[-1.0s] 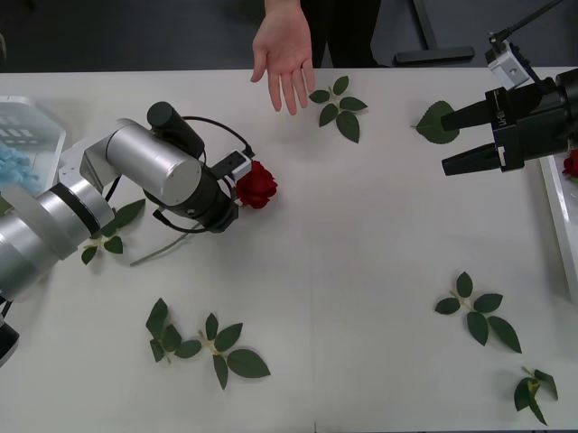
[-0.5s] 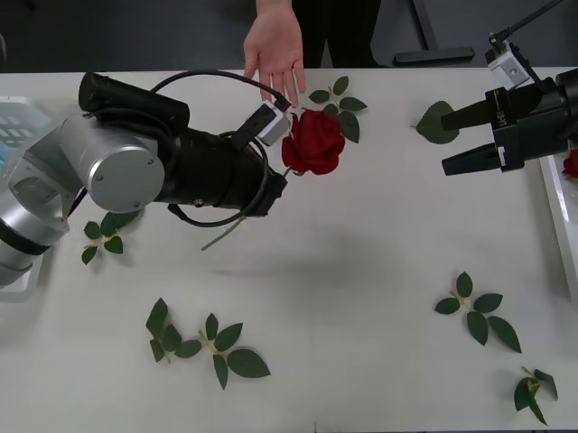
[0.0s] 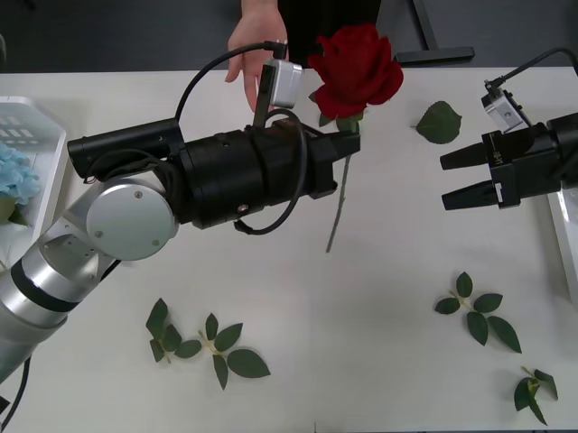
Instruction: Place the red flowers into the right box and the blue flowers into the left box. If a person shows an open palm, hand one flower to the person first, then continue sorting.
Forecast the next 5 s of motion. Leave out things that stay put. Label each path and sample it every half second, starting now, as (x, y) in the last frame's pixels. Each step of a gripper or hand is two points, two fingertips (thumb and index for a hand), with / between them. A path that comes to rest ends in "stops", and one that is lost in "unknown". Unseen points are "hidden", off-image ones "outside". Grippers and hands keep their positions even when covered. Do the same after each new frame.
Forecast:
red rose with stem: (351, 120) (396, 95) (416, 96) (413, 96) (409, 95) (417, 73) (418, 45) (400, 36) hidden hidden hidden
human hand: (228, 80)/(255, 111) (248, 80)/(268, 97) (266, 79)/(279, 82) (259, 76)/(276, 90) (249, 72)/(272, 102) (247, 72)/(271, 101) (244, 69)/(270, 93) (242, 67)/(268, 84) (261, 10)/(289, 46) outside outside
robot's left gripper: (357, 137)/(357, 137) (437, 108)/(436, 108) (437, 107)/(437, 107) (436, 108)/(436, 108) (437, 108)/(433, 109) (460, 99)/(415, 116) (442, 96)/(397, 113) (339, 113)/(304, 112) (226, 185)/(207, 159) (133, 245)/(140, 191) (98, 264)/(125, 227)
robot's right gripper: (443, 199)/(441, 164) (472, 212)/(451, 181) (471, 225)/(437, 189) (427, 222)/(416, 206) (420, 213)/(420, 213) (418, 205)/(417, 204) (416, 104)/(416, 103) (378, 14)/(378, 13) outside stops

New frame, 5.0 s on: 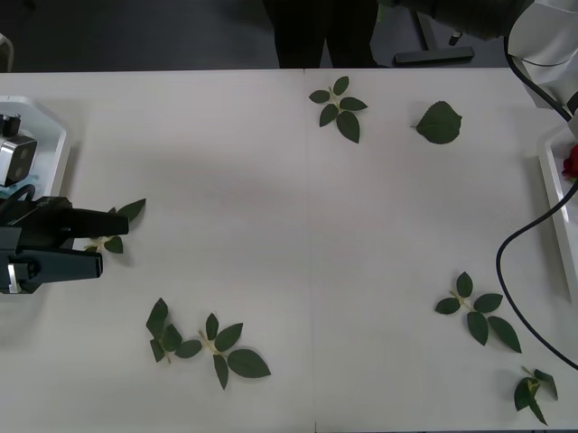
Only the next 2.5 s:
robot's right gripper: outside outside outside (356, 28)/(372, 11) (423, 135)/(425, 102) (449, 173)/(450, 137)

